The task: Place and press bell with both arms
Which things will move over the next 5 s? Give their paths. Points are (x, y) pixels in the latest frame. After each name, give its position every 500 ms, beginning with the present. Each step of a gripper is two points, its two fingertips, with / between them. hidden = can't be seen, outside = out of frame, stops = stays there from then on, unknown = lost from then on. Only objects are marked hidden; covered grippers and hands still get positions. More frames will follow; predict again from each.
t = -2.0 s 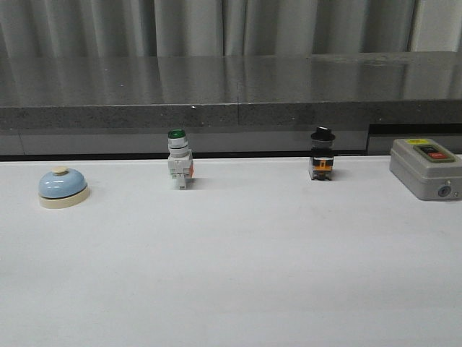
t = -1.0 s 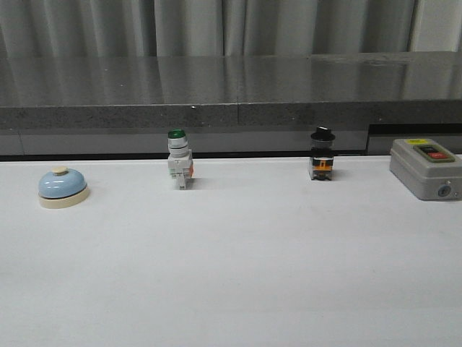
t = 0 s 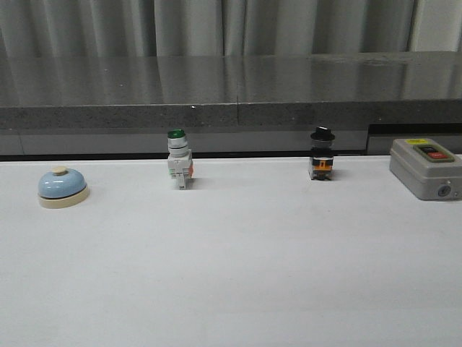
blue bell with cream base: (64, 188) (64, 188) (64, 188) (64, 188) (64, 188) (64, 183) (64, 161) (83, 108) (188, 152) (249, 205) (250, 225)
robot's left gripper: outside outside outside (5, 128)/(54, 121) (36, 177)/(81, 171) (42, 202)/(86, 198) (48, 200)/(80, 197) (75, 118)/(107, 115) (201, 122)/(235, 124) (236, 218)/(270, 229) (236, 222)/(277, 234)

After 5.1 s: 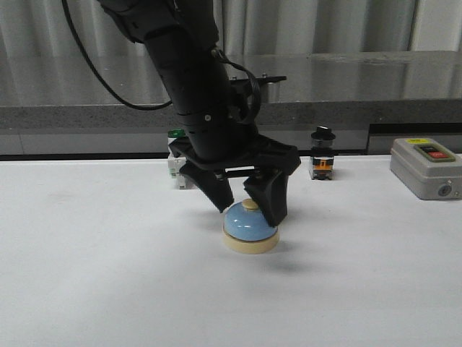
robot's left gripper: (238, 217)/(278, 228) (221, 129)/(224, 130) (108, 92)/(108, 92) outside outside stops

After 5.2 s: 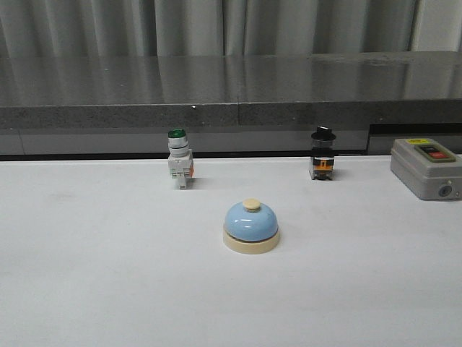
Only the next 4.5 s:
robot's right gripper: outside (335, 85)/(335, 85) (248, 152)/(248, 152) (248, 204)/(248, 204) (262, 149)/(262, 149) (417, 121)/(417, 121) outside outside stops

